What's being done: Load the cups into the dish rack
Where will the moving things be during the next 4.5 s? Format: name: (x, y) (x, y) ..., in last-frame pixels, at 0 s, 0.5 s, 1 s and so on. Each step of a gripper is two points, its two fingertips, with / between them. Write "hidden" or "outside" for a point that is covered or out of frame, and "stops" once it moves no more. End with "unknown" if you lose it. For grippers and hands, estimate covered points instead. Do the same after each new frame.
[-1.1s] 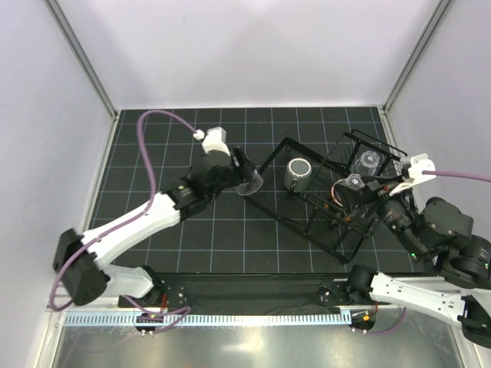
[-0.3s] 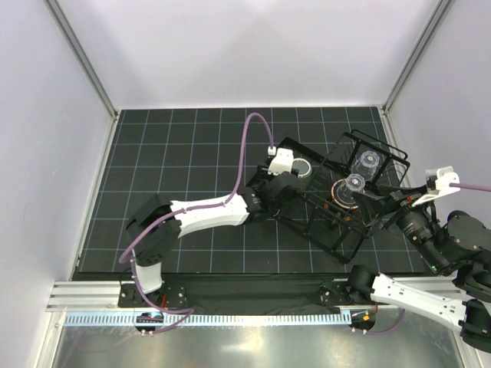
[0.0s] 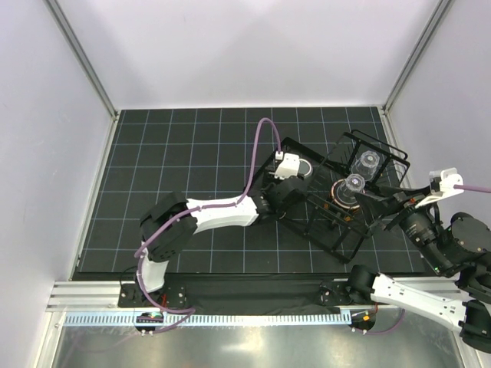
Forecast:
robot's left gripper: (274, 183)/(292, 187) (283, 185)/(302, 189) (278, 186)/(297, 189) (272, 189)/(290, 192) (270, 192)/(288, 195) (277, 194)/(295, 198) (276, 197)/(298, 204) (269, 199)/(294, 208) (259, 201)/(280, 209) (238, 214)/(251, 216)
robot's right gripper: (354, 191)/(377, 186) (353, 192)/(375, 187) (352, 192)/(375, 186) (352, 191)/(375, 186) (351, 191)/(373, 186) (348, 191)/(370, 185) (348, 191)/(370, 185) (345, 191)/(368, 185) (315, 201)/(343, 192) (302, 207)/(329, 199)

